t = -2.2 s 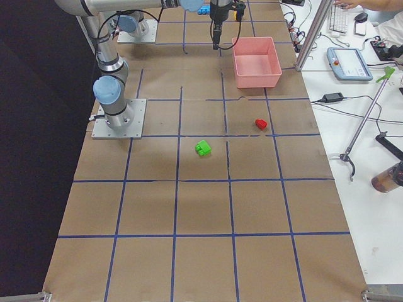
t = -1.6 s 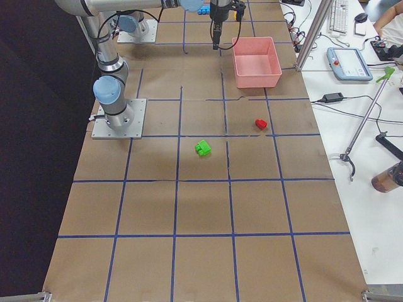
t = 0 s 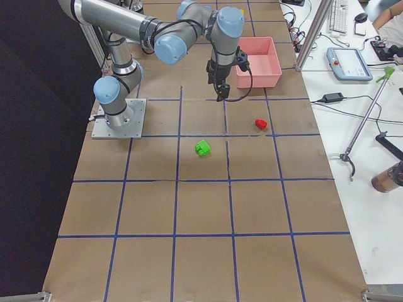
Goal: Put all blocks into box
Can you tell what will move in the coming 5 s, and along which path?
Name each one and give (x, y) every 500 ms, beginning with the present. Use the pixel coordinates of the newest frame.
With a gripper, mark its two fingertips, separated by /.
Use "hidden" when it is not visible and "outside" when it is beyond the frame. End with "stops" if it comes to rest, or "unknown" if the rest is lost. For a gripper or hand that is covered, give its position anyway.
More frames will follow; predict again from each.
green block: (203, 148) (203, 148) (203, 148) (203, 148) (203, 148) (203, 148) (203, 148) (202, 148) (202, 148) (208, 139) (216, 127)
robot's left gripper: outside outside outside/(209, 4) (208, 2)/(207, 10) (208, 5)/(206, 12) (206, 8)/(205, 14) (206, 9)/(205, 14) (208, 7)/(207, 12) outside/(216, 3) outside/(232, 4) (245, 18)/(248, 22)
robot's right gripper: (211, 84)/(219, 101) (206, 109)/(217, 126) (208, 125)/(217, 142) (202, 132)/(210, 147) (200, 135)/(210, 149) (201, 138)/(210, 151) (201, 141)/(211, 154) (198, 143)/(208, 156) (198, 143)/(205, 154) (200, 144)/(207, 153) (212, 138)/(218, 148)

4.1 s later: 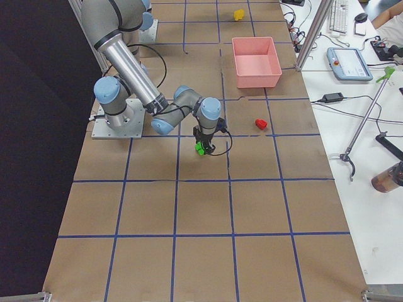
green block: (201, 148) (210, 136) (219, 124) (226, 109) (228, 85) (235, 69) (249, 60) (255, 55) (256, 61) (256, 70) (256, 70)
blue block: hidden hidden hidden (252, 42) (252, 52) (251, 57) stops
robot's left gripper: outside/(220, 0) (235, 4)/(237, 8) (249, 25)/(253, 29) (255, 43)/(260, 47) (254, 43)/(262, 49) (254, 30)/(262, 36) (244, 12)/(251, 17) (235, 4)/(240, 10) (235, 6)/(240, 11) (237, 11)/(241, 16) (237, 14)/(240, 17)
robot's right gripper: (198, 144)/(205, 154) (203, 143)/(210, 153) (216, 132)/(222, 143) (226, 103)/(230, 115) (229, 77)/(230, 87) (234, 65)/(234, 74) (249, 56)/(250, 65) (255, 50)/(257, 58) (258, 55)/(260, 64) (260, 48)/(263, 59) (260, 53)/(262, 65)

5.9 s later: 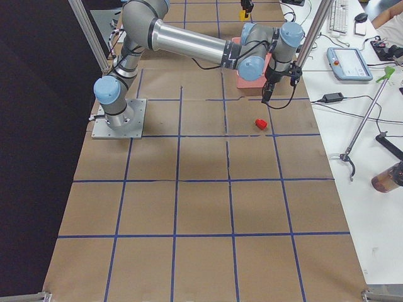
red block: (261, 124) (261, 124) (261, 124) (261, 124) (263, 123) (266, 118) (269, 113) (265, 87) (258, 57) (256, 53) (256, 58)
yellow block: (244, 14) (248, 29) (250, 43) (249, 54) (249, 62) hidden hidden hidden (249, 62) stops
robot's left gripper: (244, 16)/(246, 18) (250, 26)/(253, 28) (251, 43)/(254, 46) (249, 47)/(254, 51) (247, 36)/(254, 43) (239, 8)/(246, 14) outside outside stops
robot's right gripper: (267, 88)/(264, 102) (274, 102)/(265, 114) (269, 114)/(259, 125) (265, 118)/(256, 128) (264, 119)/(256, 128) (263, 120)/(259, 124) (268, 114)/(264, 118) (266, 86)/(263, 90) (256, 56)/(253, 61) (254, 53)/(252, 57) (256, 54)/(254, 62)

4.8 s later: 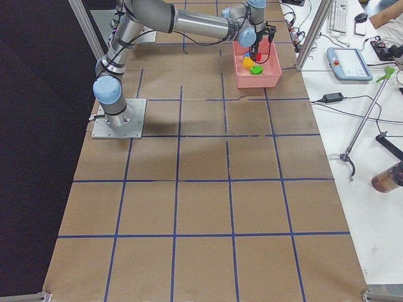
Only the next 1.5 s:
red block: (258, 57) (252, 61) (246, 66) (241, 70)
robot's right gripper: (255, 56)/(254, 61) (255, 52)/(253, 63) (251, 53)/(247, 65) (241, 49)/(239, 61)

